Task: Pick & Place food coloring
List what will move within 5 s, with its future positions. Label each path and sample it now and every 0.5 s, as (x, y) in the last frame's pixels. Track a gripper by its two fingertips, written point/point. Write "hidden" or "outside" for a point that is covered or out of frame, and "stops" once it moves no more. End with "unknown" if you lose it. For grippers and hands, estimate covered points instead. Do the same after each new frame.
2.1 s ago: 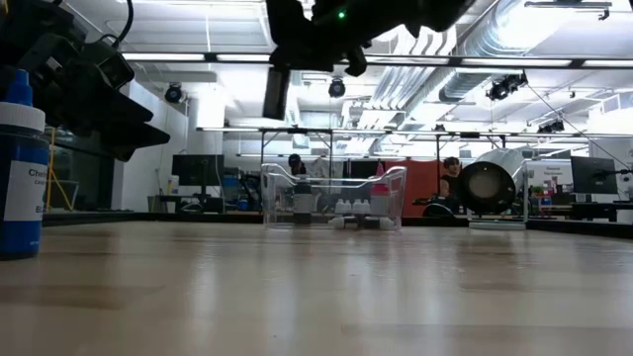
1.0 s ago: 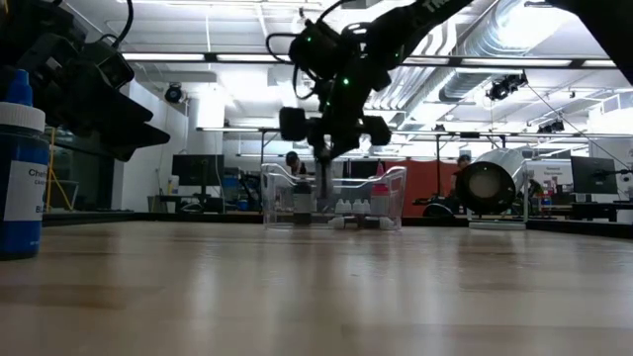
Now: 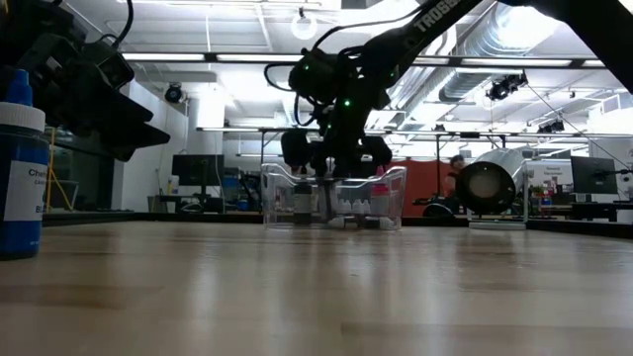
right gripper: (318, 179)/(333, 180) (316, 181)/(338, 182) (324, 164)/(344, 162) (323, 130)/(339, 129) (287, 55)/(299, 76) (337, 83)/(343, 104) (268, 123)/(283, 139) (138, 126)/(170, 140) (21, 116)/(72, 132) (2, 108)/(58, 131) (0, 113)/(48, 134)

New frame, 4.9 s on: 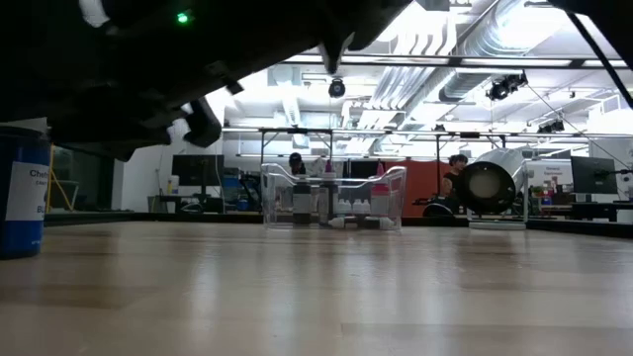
blue food coloring bottle: (18, 170) (18, 170) (19, 170) (19, 167) (15, 156) (121, 100) (238, 59) (309, 107) (292, 126) (287, 137) (290, 141)
right gripper: (0, 111)/(49, 133) (0, 121)/(41, 137) (0, 128)/(35, 139) (0, 124)/(34, 134) (0, 112)/(30, 123) (103, 64)/(127, 73) (219, 33)/(236, 40) (296, 88)/(313, 92) (282, 110)/(298, 114) (276, 125)/(294, 127) (280, 128)/(299, 130)

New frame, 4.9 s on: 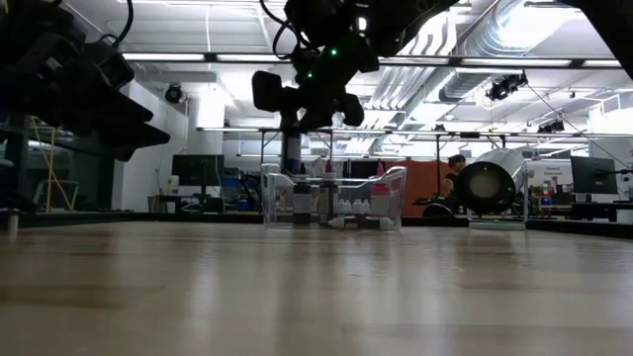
blue food coloring bottle: (291, 141) (289, 137) (294, 142) (296, 145) (302, 154) (307, 171) (309, 193) (308, 194) (303, 194) stops
right gripper: (281, 129)/(300, 131) (278, 124)/(297, 126) (283, 129)/(302, 132) (286, 131)/(304, 134) (294, 140)/(311, 143) (297, 157)/(316, 159) (296, 179)/(319, 179) (290, 181)/(322, 180) (288, 181)/(318, 178) (284, 132)/(313, 136) (280, 83)/(307, 94)

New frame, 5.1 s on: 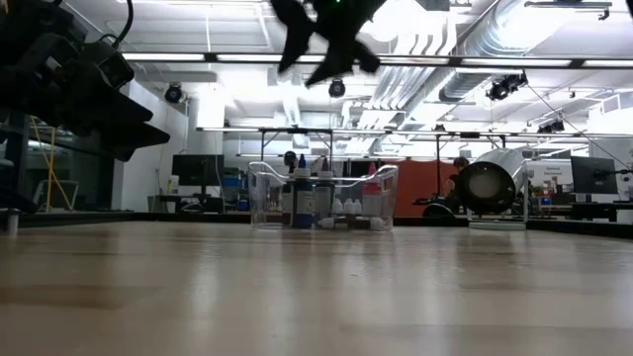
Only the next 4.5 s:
right gripper: (279, 73)/(306, 86) (322, 2)/(330, 16) outside (443, 39)/(446, 45) (465, 64)/(467, 71) (473, 60)/(475, 66) (492, 58)/(494, 64) (489, 73)/(491, 79) (486, 87)/(488, 93) (485, 96)/(487, 102)

